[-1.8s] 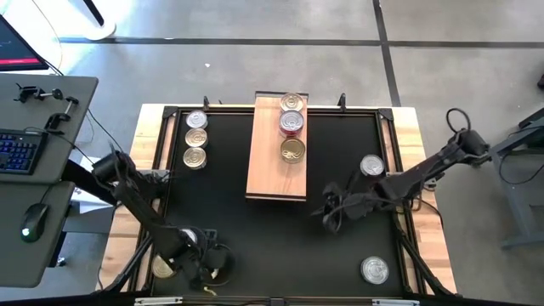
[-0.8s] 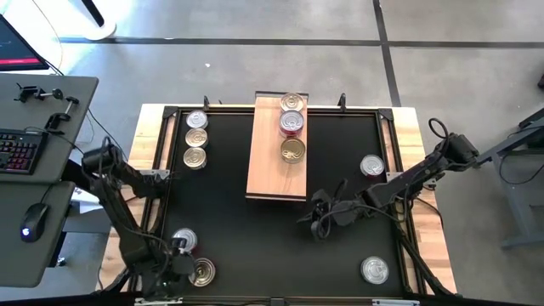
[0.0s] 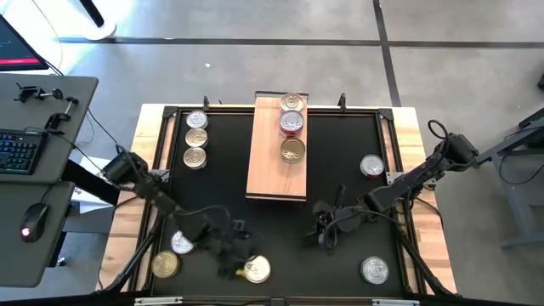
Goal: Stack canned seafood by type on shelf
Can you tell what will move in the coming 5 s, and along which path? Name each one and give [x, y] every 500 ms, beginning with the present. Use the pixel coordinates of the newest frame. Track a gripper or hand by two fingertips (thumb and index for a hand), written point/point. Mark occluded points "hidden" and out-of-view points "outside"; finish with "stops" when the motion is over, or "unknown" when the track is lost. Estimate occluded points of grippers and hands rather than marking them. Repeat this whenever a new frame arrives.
small gold can: [257, 269] [258, 269] [259, 269] [259, 269] [260, 269] [263, 274] [268, 271] [274, 266] stops
left gripper: [254, 256]/[246, 279] [247, 259]/[238, 283] [243, 262]/[234, 286] [252, 262]/[243, 285] [255, 262]/[247, 285] [262, 264]/[255, 285] [253, 265]/[248, 279] [241, 265]/[237, 272] stops
right gripper: [303, 239]/[303, 235] [290, 260]/[288, 251] [279, 278]/[275, 263] [274, 282]/[270, 262] [269, 284]/[267, 262] [267, 285]/[260, 265] [273, 280]/[264, 261] [281, 274]/[270, 256] [284, 271]/[272, 254] [283, 273]/[271, 256] [280, 273]/[268, 256]

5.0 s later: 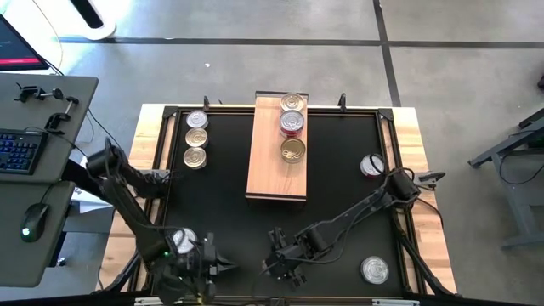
small gold can: [273, 264] [282, 219] [290, 180] [293, 169] [308, 125] hidden hidden hidden hidden [295, 94] [294, 94]
left gripper: [238, 265]/[236, 268] [232, 253]/[231, 255] [226, 244]/[224, 247] [215, 247]/[213, 251] [199, 235]/[197, 239] [239, 194]/[237, 197] [254, 175]/[253, 178] [227, 168]/[226, 171] [220, 162]/[219, 164] stops
right gripper: [280, 273]/[268, 256] [281, 226]/[285, 212] [283, 186]/[300, 175] [284, 174]/[303, 164] [300, 133]/[317, 118] [304, 105]/[308, 85] [318, 102]/[320, 83] [331, 120]/[337, 107] [314, 115]/[318, 98] [295, 105]/[296, 84] [293, 105]/[295, 84]
human hand: outside outside outside outside outside [334, 303]/[334, 287] [356, 298]/[355, 278] outside outside [336, 304]/[335, 287] [334, 304]/[334, 289]

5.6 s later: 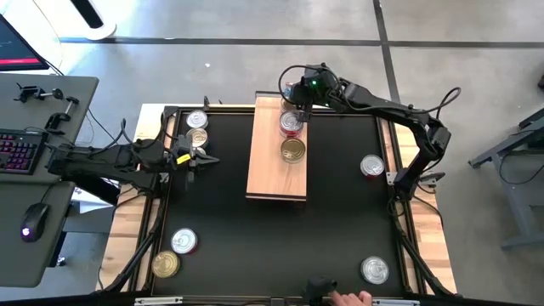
silver can: [374, 270] [374, 270] [374, 270] [374, 270] [374, 270] [374, 270] [374, 270] [374, 270] [374, 270] [343, 265] [300, 258]
left gripper: [220, 159]/[219, 162] [220, 159]/[219, 162] [220, 159]/[219, 162] [220, 159]/[219, 162] [220, 159]/[219, 162] [217, 163]/[217, 165] [214, 168]/[213, 171] [215, 174]/[214, 176] [243, 210]/[241, 214] [260, 234]/[258, 237] [268, 250]/[266, 254]
right gripper: [291, 105]/[293, 83] [291, 105]/[293, 84] [291, 106]/[293, 85] [289, 107]/[293, 86] [288, 109]/[294, 86] [286, 116]/[292, 92] [283, 129]/[289, 104] [315, 232]/[318, 208] [364, 277]/[355, 255] [345, 277]/[334, 254] [306, 269]/[297, 246]

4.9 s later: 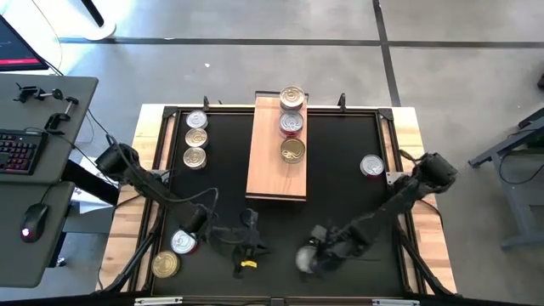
silver can: [309, 259] [278, 251] [274, 249] [275, 249] [275, 248] [273, 249] [268, 252] [263, 252] [266, 251] hidden hidden
left gripper: [270, 249]/[269, 252] [258, 252]/[256, 256] [260, 252]/[258, 256] [269, 252]/[267, 255] [268, 246]/[266, 250] [266, 245]/[264, 249] [266, 247]/[263, 251] [260, 246]/[258, 250] [242, 242]/[240, 245] [234, 246]/[232, 249] [230, 240]/[229, 243]
right gripper: [314, 271]/[303, 247] [296, 263]/[292, 240] [291, 261]/[291, 239] [284, 259]/[286, 240] [283, 259]/[285, 238] [281, 261]/[283, 239] [276, 263]/[276, 242] [271, 261]/[267, 243] [273, 260]/[264, 242] [275, 256]/[265, 238] [277, 248]/[267, 230]

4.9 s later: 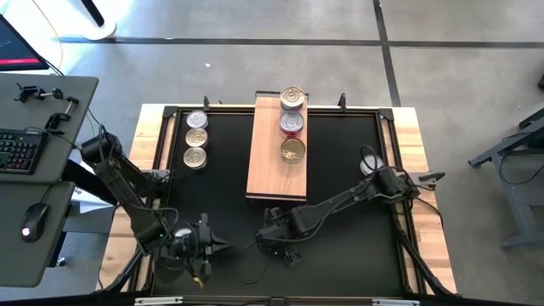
silver can: hidden hidden hidden [281, 168] [272, 168] [266, 168] [277, 167] [299, 168] [310, 168] [295, 173] [291, 174]
left gripper: [234, 245]/[232, 247] [221, 228]/[219, 230] [197, 222]/[195, 225] [193, 224]/[192, 228] [192, 227]/[190, 231] [197, 217]/[193, 227] [205, 214]/[198, 225] [211, 214]/[206, 220] [216, 209]/[214, 212] [219, 208]/[217, 211] [220, 208]/[219, 212]
right gripper: [275, 251]/[266, 233] [280, 240]/[270, 224] [265, 230]/[277, 216] [268, 192]/[287, 182] [261, 175]/[282, 167] [256, 176]/[278, 169] [267, 175]/[288, 168] [288, 174]/[310, 166] [301, 173]/[321, 166] [286, 180]/[305, 169] [283, 181]/[301, 170]

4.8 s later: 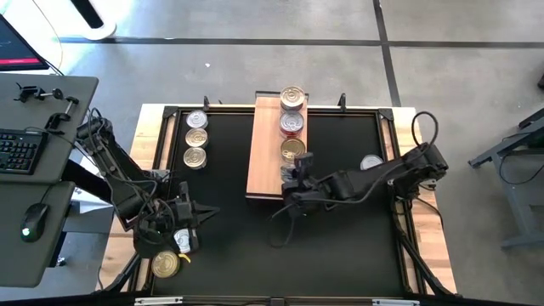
wide gold can: [166, 264] [166, 264] [166, 264] [166, 264] [166, 264] [166, 264] [166, 264] [166, 264] [174, 265] [193, 268] [213, 270]
left gripper: [220, 208]/[218, 212] [221, 208]/[219, 212] [221, 208]/[219, 212] [221, 208]/[219, 212] [221, 208]/[219, 212] [221, 208]/[219, 212] [220, 195]/[219, 225] [197, 228]/[186, 254] [187, 255]/[169, 274] [205, 258]/[187, 278] [224, 261]/[206, 281]
right gripper: [283, 181]/[302, 170] [282, 182]/[301, 170] [281, 183]/[300, 171] [281, 183]/[300, 171] [281, 181]/[301, 169] [283, 186]/[304, 171] [286, 189]/[307, 174] [286, 205]/[306, 192] [291, 225]/[310, 214] [307, 246]/[326, 234] [323, 268]/[341, 254]

